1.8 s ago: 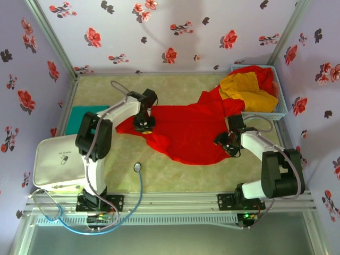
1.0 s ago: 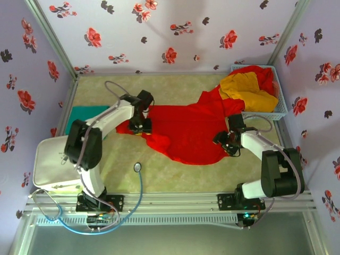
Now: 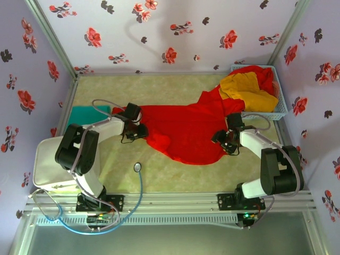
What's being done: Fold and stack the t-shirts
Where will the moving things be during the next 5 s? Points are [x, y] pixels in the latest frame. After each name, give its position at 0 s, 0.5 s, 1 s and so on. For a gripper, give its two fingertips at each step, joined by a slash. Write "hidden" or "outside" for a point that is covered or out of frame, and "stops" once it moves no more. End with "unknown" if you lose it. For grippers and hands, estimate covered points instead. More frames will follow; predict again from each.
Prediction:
red t-shirt: [180, 131] [180, 131] [179, 131] [176, 135] [174, 136] [172, 137] [171, 138] stops
robot's left gripper: [141, 136]/[146, 135] [143, 135]/[144, 134] [141, 138]/[141, 138] [131, 150]/[131, 150] [123, 160]/[123, 160] [118, 173]/[118, 173] [113, 176]/[113, 176] [108, 170]/[108, 170] [106, 180]/[106, 180] [101, 181]/[101, 181] [105, 160]/[105, 160]
robot's right gripper: [214, 141]/[223, 148] [214, 141]/[223, 148] [214, 141]/[223, 148] [217, 143]/[228, 151] [228, 155]/[237, 162] [230, 160]/[236, 165] [233, 160]/[233, 160] [232, 154]/[232, 154] [231, 154]/[231, 154] stops

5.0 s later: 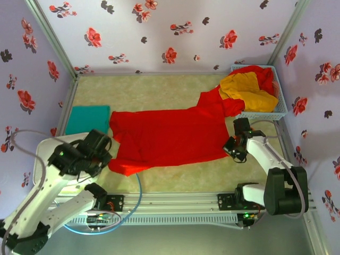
red t-shirt: [169, 138] [170, 133] [170, 130] stops
robot's left gripper: [105, 161]/[105, 161] [112, 135]/[112, 135] [114, 122]/[114, 122] [116, 113]/[116, 113] [116, 107]/[116, 107] [119, 105]/[119, 105] [123, 105]/[128, 103] [126, 125]/[132, 123] [131, 133]/[137, 130] [134, 133]/[134, 132] [134, 125]/[134, 125]
robot's right gripper: [229, 153]/[229, 153] [229, 140]/[229, 140] [226, 132]/[226, 132] [226, 127]/[226, 127] [224, 124]/[224, 124] [218, 117]/[227, 125] [215, 116]/[227, 125] [207, 119]/[220, 126] stops

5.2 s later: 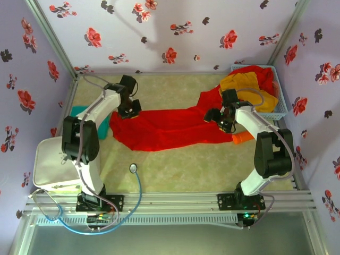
robot's left gripper: [136, 116]/[136, 116] [140, 107]/[140, 107] [148, 107]/[148, 107] [133, 113]/[141, 113] [112, 142]/[118, 138] [112, 142]/[117, 137] [122, 137]/[126, 132] [129, 127]/[130, 125] [134, 123]/[138, 121] [111, 126]/[115, 123] [122, 138]/[124, 137]
robot's right gripper: [207, 121]/[219, 128] [207, 121]/[219, 128] [205, 122]/[218, 129] [203, 123]/[216, 130] [202, 128]/[215, 134] stops

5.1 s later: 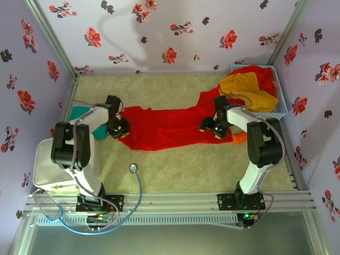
red t-shirt: [169, 128] [169, 128] [169, 128] [169, 128] [169, 128] [169, 128] [168, 128] [167, 130] [165, 133] stops
robot's left gripper: [126, 135]/[127, 134] [133, 129]/[136, 128] [125, 129]/[129, 127] [129, 131]/[133, 129] [129, 133]/[133, 131] [131, 134]/[132, 133] [128, 130]/[128, 130] [115, 143]/[115, 143] [106, 160]/[107, 159] [113, 149]/[119, 146] [118, 150]/[125, 147]

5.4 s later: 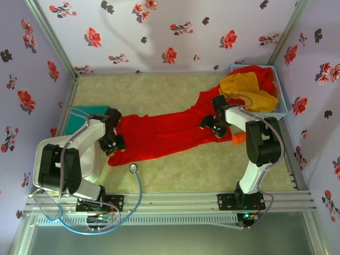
red t-shirt: [164, 135] [164, 135] [163, 137] [163, 138] [163, 138] [167, 133] [171, 128] [169, 131] [167, 134] [169, 132] [172, 129]
robot's left gripper: [114, 153]/[121, 151] [118, 155]/[118, 155] [111, 162]/[111, 162] [105, 170]/[110, 167] [124, 140]/[129, 138] [133, 144]/[136, 143] [141, 124]/[143, 124] [150, 110]/[154, 110] [136, 97]/[142, 97] [118, 135]/[126, 133] [136, 151]/[142, 149]
robot's right gripper: [204, 128]/[215, 135] [204, 128]/[215, 135] [204, 127]/[216, 135] [204, 126]/[216, 134] [201, 122]/[214, 127] [197, 119]/[209, 122] [198, 129]/[211, 133] [167, 151]/[181, 154] [167, 126]/[183, 124] [146, 116]/[159, 111] [167, 95]/[180, 97]

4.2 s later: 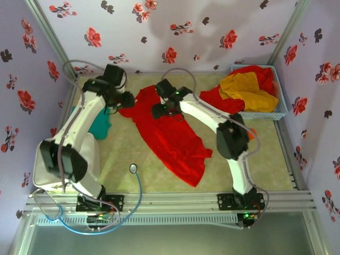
red t-shirt: [167, 133] [170, 131] [174, 128] [178, 124] [180, 122] [180, 122] [180, 123] [173, 133] [172, 129] [172, 123] [172, 116]
robot's left gripper: [124, 105]/[131, 104] [119, 142]/[126, 139] [149, 156]/[156, 155] [160, 161]/[167, 159] [163, 162]/[169, 161] [165, 164]/[171, 163] [167, 165]/[167, 165] [152, 182]/[152, 182] [156, 165]/[156, 165] [152, 133]/[152, 133] [154, 126]/[154, 126]
robot's right gripper: [156, 115]/[171, 112] [145, 112]/[158, 108] [174, 90]/[187, 94] [164, 93]/[180, 94] [200, 132]/[213, 134] [205, 155]/[215, 157] [207, 160]/[207, 160] [202, 171]/[202, 171] [196, 154]/[196, 154] [194, 128]/[194, 128] [192, 120]/[192, 120]

